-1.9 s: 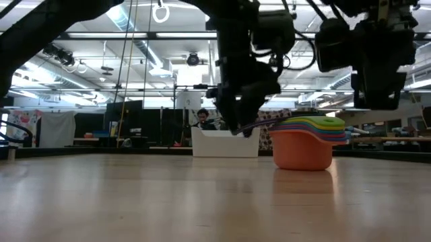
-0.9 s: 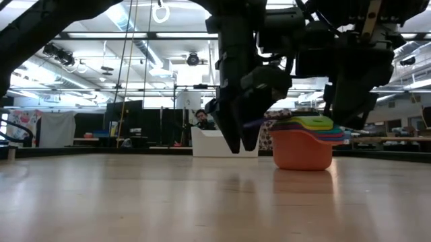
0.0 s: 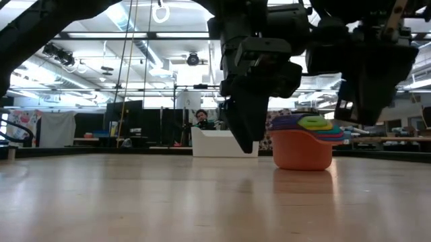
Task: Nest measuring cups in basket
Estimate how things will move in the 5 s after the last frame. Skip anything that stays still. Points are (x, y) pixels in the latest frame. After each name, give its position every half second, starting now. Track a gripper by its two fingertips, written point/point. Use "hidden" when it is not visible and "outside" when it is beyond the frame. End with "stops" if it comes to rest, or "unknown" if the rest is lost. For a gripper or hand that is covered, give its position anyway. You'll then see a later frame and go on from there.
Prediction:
purple measuring cup: (296, 122) (300, 122) (303, 122) (304, 122) (304, 122) (305, 122) (308, 122) (312, 122) stops
robot's left gripper: (248, 152)/(258, 141) (260, 152)/(265, 141) (282, 147)/(284, 135) (286, 139)/(286, 118) (287, 131)/(282, 107) (272, 151)/(275, 145) (285, 142)/(285, 141) (297, 134)/(296, 134) (291, 141)/(291, 141) (235, 118)/(235, 118) (234, 85)/(234, 85)
robot's right gripper: (363, 103)/(359, 113) (349, 120)/(345, 127) (351, 129)/(346, 135) (348, 127)/(342, 133) (358, 128)/(348, 132) (354, 152)/(349, 155) (345, 142)/(344, 143) (341, 135)/(339, 135) (349, 133)/(348, 133) outside outside

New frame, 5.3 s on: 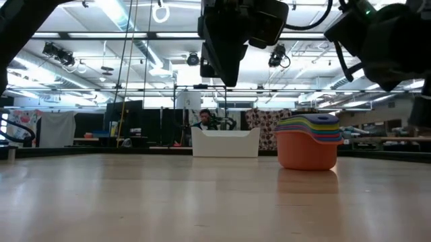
robot's left gripper: (231, 83)/(231, 83) (230, 88)/(230, 88) (240, 48)/(241, 48) (263, 11)/(263, 11) (247, 49)/(256, 42) (251, 86)/(266, 77) (238, 83)/(251, 77) (194, 55)/(203, 51) (165, 36)/(172, 33) (166, 38)/(173, 35) (167, 42)/(172, 39)
robot's right gripper: outside outside outside outside outside outside outside outside outside/(345, 14) (356, 37)/(369, 71) (344, 85)/(365, 119)

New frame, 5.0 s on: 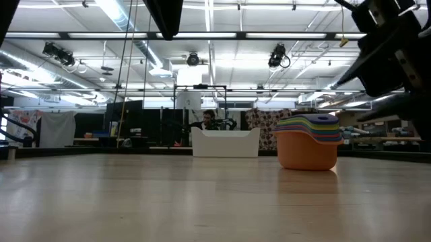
purple measuring cup: (312, 121) (312, 121) (310, 121) (308, 121) (302, 124) (300, 130) (298, 133) (295, 127) (285, 107) (274, 92) (261, 84)
stack of colorful measuring cups with orange outer cup: (308, 143) (308, 143) (307, 143) (305, 143) (304, 143) (307, 143) (310, 141) (306, 136) (291, 121) (274, 110) (260, 100)
robot's left gripper: (167, 42)/(172, 39) (167, 43)/(170, 39) (165, 42)/(169, 39) (164, 43)/(168, 39) (164, 43)/(168, 39) (165, 44)/(169, 40) (164, 44)/(168, 40) (164, 44)/(169, 40) (164, 44)/(169, 40) (164, 44)/(168, 40) (168, 32)/(173, 28)
robot's right gripper: (344, 85)/(365, 119) (322, 111)/(342, 145) (313, 109)/(329, 142) (303, 108)/(317, 138) (296, 113)/(309, 141) (292, 123)/(306, 149) (291, 128)/(298, 141) (290, 125)/(296, 138) (280, 100)/(284, 114) (275, 83)/(277, 98) (262, 64)/(261, 78)

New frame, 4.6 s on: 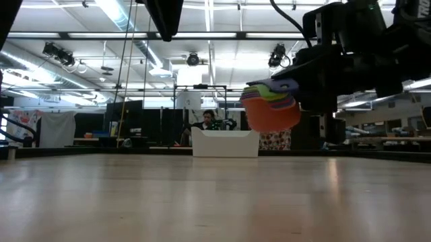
purple measuring cup: (272, 89) (258, 82) (243, 76) (229, 70) (220, 74) (211, 78) (201, 82) (202, 74) (202, 63) (200, 61) (198, 58)
stack of colorful measuring cups with orange outer cup: (271, 108) (257, 98) (244, 89) (230, 79) (221, 85) (212, 91) (203, 96) (202, 88) (202, 78) (201, 77) (199, 74)
robot's left gripper: (165, 44)/(170, 40) (169, 33)/(175, 29) (170, 33)/(176, 30) (171, 33)/(177, 30) (172, 34)/(178, 30) (172, 34)/(178, 30) (175, 33)/(181, 31) outside (151, 13)/(156, 12) (131, 63)/(133, 63) (169, 61)/(169, 61)
robot's right gripper: (274, 78)/(275, 93) (254, 56)/(253, 70) (229, 53)/(228, 63) (224, 63)/(224, 71) (205, 81)/(205, 89) (199, 80)/(199, 87) (199, 73)/(199, 80) (202, 70)/(201, 78) (205, 52)/(204, 60) (201, 54)/(199, 62) (198, 53)/(196, 60)

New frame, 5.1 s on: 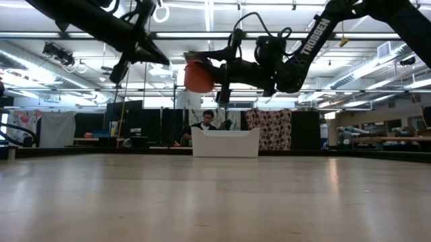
robot's left gripper: (172, 61)/(172, 60) (177, 54)/(177, 53) (178, 48)/(178, 48) (178, 54)/(180, 47) (188, 69)/(192, 58) (189, 66)/(192, 54) (179, 72)/(181, 60) (183, 50)/(183, 37) (185, 57)/(186, 44) (188, 68)/(190, 54) (193, 71)/(195, 57)

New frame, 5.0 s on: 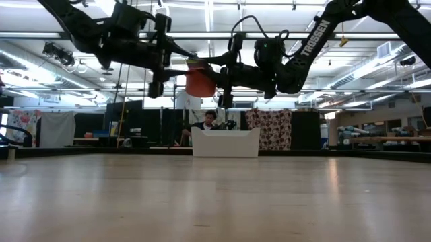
purple measuring cup: (199, 63) (199, 63) (205, 71) (206, 72) (207, 72) (209, 75) (212, 85) (215, 93) (217, 96) (219, 97) (219, 93)
stack of colorful measuring cups with orange outer cup: (200, 79) (201, 79) (205, 85) (207, 85) (208, 85) (209, 87) (213, 99) (215, 108) (217, 112) stops
robot's left gripper: (193, 71)/(195, 57) (213, 72)/(215, 58) (212, 80)/(213, 74) (212, 78)/(214, 70) (208, 77)/(209, 67) (209, 78)/(210, 71) (217, 89)/(219, 82) (219, 99)/(221, 92) (224, 106)/(225, 99) (224, 104)/(226, 97) (226, 99)/(228, 92)
robot's right gripper: (199, 58)/(197, 65) (199, 58)/(198, 66) (204, 66)/(202, 74) (206, 68)/(205, 75) (207, 68)/(206, 75) (208, 69)/(207, 77) (208, 79)/(208, 86) (212, 86)/(212, 93) (213, 93)/(214, 100) (215, 91)/(216, 97) (213, 83)/(214, 89)

